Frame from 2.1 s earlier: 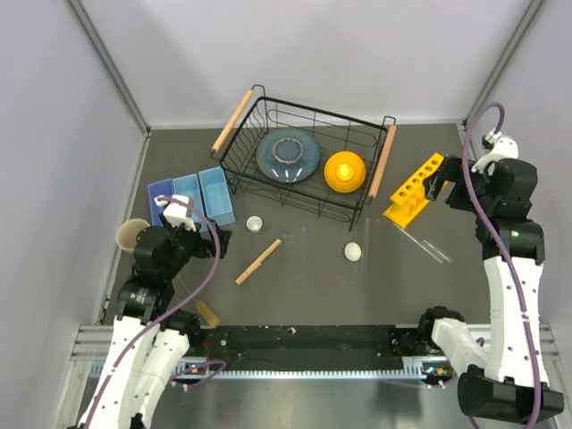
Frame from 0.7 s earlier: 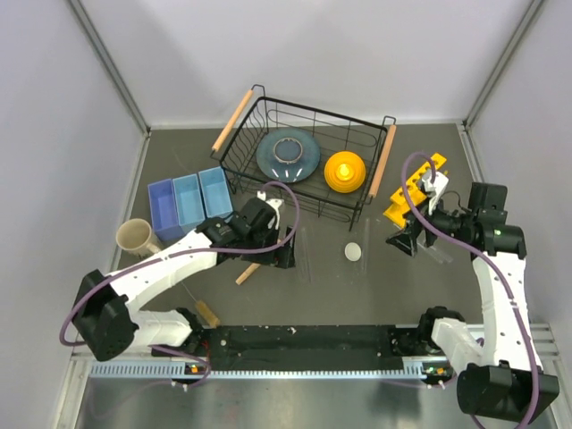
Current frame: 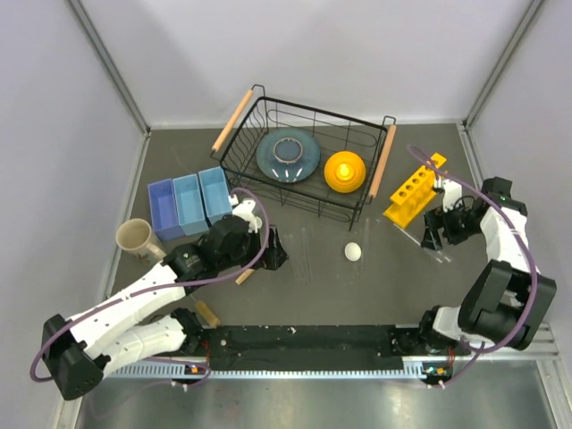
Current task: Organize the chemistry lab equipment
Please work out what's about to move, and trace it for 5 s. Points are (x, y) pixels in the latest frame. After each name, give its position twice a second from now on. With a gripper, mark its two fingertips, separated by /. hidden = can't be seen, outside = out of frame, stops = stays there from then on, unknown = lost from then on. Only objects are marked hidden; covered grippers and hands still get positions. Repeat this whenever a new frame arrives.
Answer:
short glass test tube: (437, 251) (437, 251) (437, 251) (438, 250) (441, 247) (442, 241) (436, 226) (422, 213) (414, 209) (411, 209) (405, 213)
long glass test tube: (417, 243) (417, 243) (417, 243) (417, 244) (416, 246) (414, 247) (412, 248) (408, 252) (403, 257) (398, 263) (394, 267)
robot's left gripper: (261, 253)/(287, 256) (258, 253)/(285, 257) (258, 254)/(284, 258) (258, 254)/(284, 258) (258, 254)/(284, 258) (261, 256)/(286, 259) (289, 250)/(305, 251) (371, 231)/(391, 234) (401, 234)/(422, 235) (408, 225)/(421, 226) (406, 230)/(411, 231)
robot's right gripper: (423, 245)/(443, 235) (438, 247)/(449, 243) (438, 250)/(447, 247) (438, 252)/(446, 249) (441, 251)/(446, 249) (442, 250)/(445, 248) (437, 230)/(441, 228) (418, 215)/(420, 215) (412, 212)/(414, 212) (410, 212)/(411, 212) (404, 217)/(408, 217)

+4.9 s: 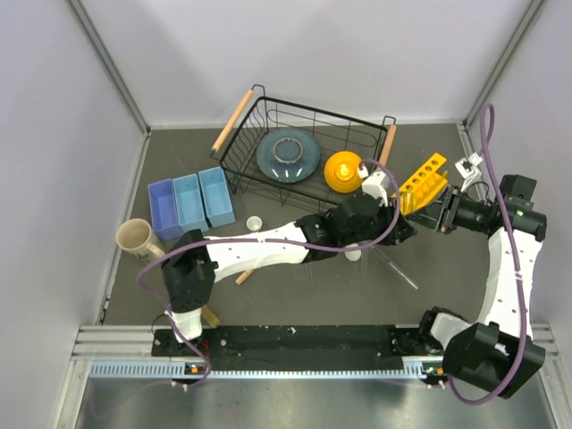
short glass test tube: (407, 212) (391, 224) (392, 233) (394, 232) (411, 213) (444, 178) (449, 165) (451, 163) (450, 165) (446, 169) (442, 173)
robot's left gripper: (408, 229)/(414, 230) (389, 241)/(394, 243) (392, 247)/(396, 251) (388, 247)/(393, 251) (346, 221)/(370, 241) (262, 253)/(286, 266) (249, 267)/(273, 273) stops
robot's right gripper: (405, 217)/(408, 216) (394, 221)/(404, 216) (388, 224)/(396, 219) (390, 222)/(392, 221) (412, 199)/(415, 198) (445, 163)/(450, 162) (453, 145)/(458, 144) (452, 150)/(457, 149) (452, 153)/(457, 153) (446, 161)/(451, 161) (442, 166)/(455, 165)

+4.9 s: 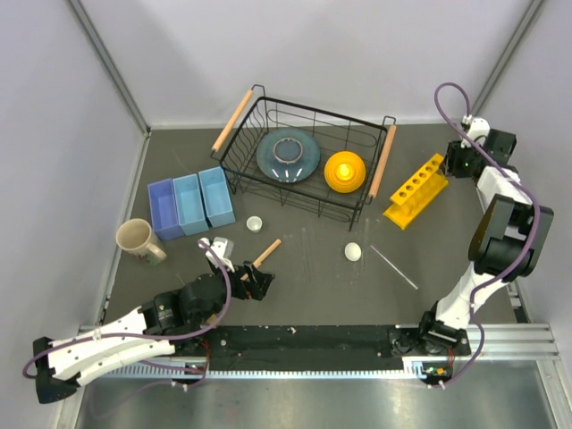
long glass test tube: (394, 267) (394, 267) (394, 267) (394, 267) (394, 267) (396, 264) (402, 248) (406, 226) (400, 204) (395, 202) (392, 205)
robot's left gripper: (248, 268)/(273, 274) (247, 264)/(270, 267) (250, 269)/(273, 273) (252, 271)/(275, 273) (252, 271)/(275, 274) (256, 273)/(279, 276) (270, 272)/(292, 277) (306, 254)/(326, 266) (370, 229)/(391, 235) (395, 223)/(409, 224) (399, 225)/(403, 226)
robot's right gripper: (441, 166)/(452, 166) (434, 173)/(452, 164) (395, 283)/(404, 255) (396, 283)/(403, 257) (396, 275)/(402, 260) (399, 268)/(401, 265) (406, 255)/(408, 252) (410, 233)/(413, 230) (399, 211)/(401, 209) (392, 208)/(394, 207) (390, 210)/(393, 208)

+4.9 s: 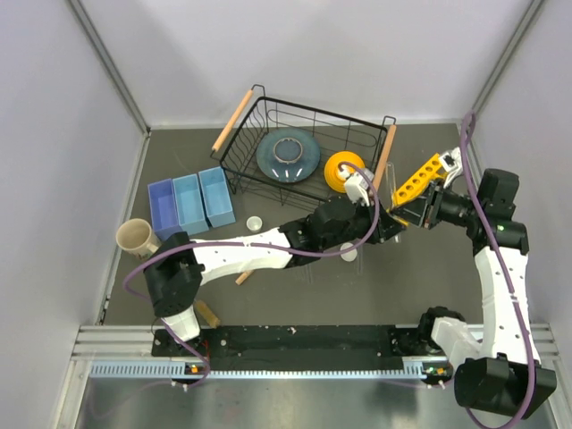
long glass test tube: (394, 202) (374, 228) (366, 245) (367, 245) (368, 245) (378, 240) (415, 199) (450, 161) (449, 162) (449, 163) (445, 169)
robot's left gripper: (399, 225)/(404, 226) (370, 251)/(374, 255) (358, 272)/(361, 276) (360, 277)/(362, 281) (360, 275)/(363, 279) (332, 249)/(351, 270) (278, 255)/(299, 273) (264, 261)/(287, 275) stops
robot's right gripper: (391, 209)/(393, 208) (387, 211)/(397, 201) (372, 237)/(379, 225) (370, 238)/(374, 230) (370, 237)/(371, 235) (388, 222)/(390, 220) (434, 182)/(438, 180) (450, 144)/(454, 143) (452, 143)/(456, 142) (450, 147)/(454, 146) (446, 156)/(450, 155)

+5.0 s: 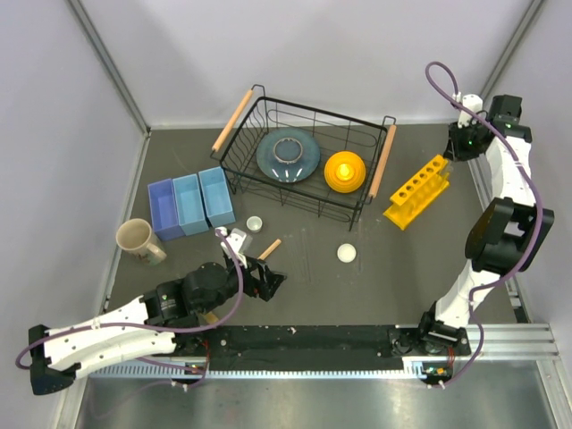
robot's left gripper: (262, 262)/(285, 274) (261, 261)/(284, 273) (255, 262)/(280, 272) (254, 267)/(279, 272) (257, 275)/(284, 274) (280, 267)/(296, 266) (294, 265)/(300, 265) (309, 258)/(319, 259) (307, 255)/(318, 256) (304, 258)/(315, 259) (309, 260)/(315, 261)
robot's right gripper: (446, 156)/(450, 154) (443, 156)/(451, 154) (439, 146)/(459, 139) (399, 208)/(413, 199) (381, 241)/(392, 229) stops

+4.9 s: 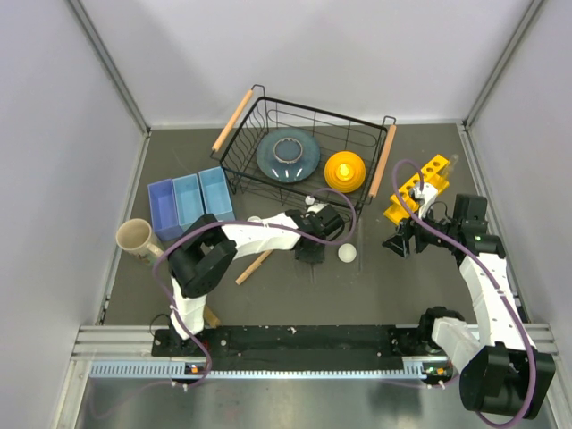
thin glass tube: (313, 256) (314, 256) (313, 265) (329, 261) (345, 257) (356, 256) (362, 253) (366, 248) (413, 210) (439, 179) (443, 172)
robot's left gripper: (308, 260)/(315, 261) (312, 262)/(316, 262) (310, 269)/(314, 270) (314, 281)/(318, 282) (338, 270)/(340, 273) (354, 261)/(357, 264) (358, 260)/(361, 263) (335, 246)/(352, 261) (274, 252)/(296, 263) (262, 270)/(284, 278) (261, 275)/(285, 282)
robot's right gripper: (382, 242)/(395, 229) (382, 242)/(396, 229) (382, 242)/(396, 229) (378, 246)/(390, 232) (374, 237)/(380, 224) (369, 236)/(374, 232) (365, 234)/(366, 234) (371, 229)/(373, 228) (426, 191)/(430, 190) (441, 159)/(446, 158) (446, 149)/(450, 148)

